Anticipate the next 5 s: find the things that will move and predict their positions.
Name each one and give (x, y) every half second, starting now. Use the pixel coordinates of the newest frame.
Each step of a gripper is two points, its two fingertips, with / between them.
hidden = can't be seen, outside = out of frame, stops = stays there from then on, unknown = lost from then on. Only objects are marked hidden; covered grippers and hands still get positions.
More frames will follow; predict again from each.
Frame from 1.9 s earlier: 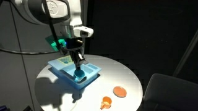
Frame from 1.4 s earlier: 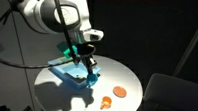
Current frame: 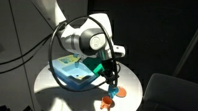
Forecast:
blue toy cup: (113, 92) (113, 95) (111, 95) (110, 96) (107, 99) stops
gripper: (111, 85)/(111, 84) (112, 89)/(111, 89) (109, 90)/(109, 89) (109, 90)/(109, 90) (108, 91)/(107, 90) (110, 93)/(104, 87) (113, 92)/(104, 83) (111, 100)/(105, 88) (108, 100)/(102, 88) (110, 102)/(102, 90) (114, 103)/(104, 91)

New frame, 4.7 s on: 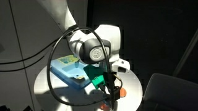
blue toy cup: (107, 99) (107, 99) (107, 99) (107, 99) (107, 99) (108, 99) (107, 99) (107, 99) (107, 99) (108, 100) (109, 96)
orange toy cup: (106, 104) (106, 104) (106, 104) (106, 104) (106, 104) (106, 104) (106, 104) (106, 104) (106, 104) (106, 104) (108, 100)
gripper: (112, 102)/(104, 90) (114, 103)/(103, 91) (114, 104)/(103, 93) (114, 106)/(102, 96) (113, 106)/(101, 96) (112, 104)/(101, 95) (112, 105)/(101, 96) (112, 108)/(100, 98) (112, 110)/(101, 101) (110, 110)/(103, 103) (111, 104)/(103, 99)

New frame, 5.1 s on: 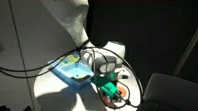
blue toy cup: (110, 95) (111, 79) (118, 69) (125, 67) (125, 72) (125, 76) (125, 82) (123, 85) (122, 86) stops
orange toy cup: (108, 99) (110, 83) (117, 73) (123, 72) (124, 76) (124, 81) (124, 86) (122, 89) stops
gripper: (111, 103)/(104, 97) (114, 88)/(108, 82) (120, 77)/(113, 72) (128, 76)/(120, 71) (128, 80)/(120, 76) (128, 84)/(121, 80) (127, 90)/(120, 85) (126, 93)/(119, 88) (124, 93)/(117, 89) (127, 94)/(117, 88) (128, 94)/(117, 87)

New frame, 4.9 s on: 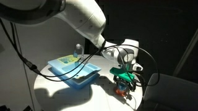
gripper: (128, 94)/(117, 87) (127, 90)/(115, 84) (115, 86)/(105, 79) (92, 95)/(86, 86) (76, 93)/(73, 83) (63, 87)/(62, 77) (58, 81)/(55, 70) (64, 73)/(57, 65) (73, 65)/(62, 60) (76, 61)/(64, 55) (74, 60)/(65, 53)

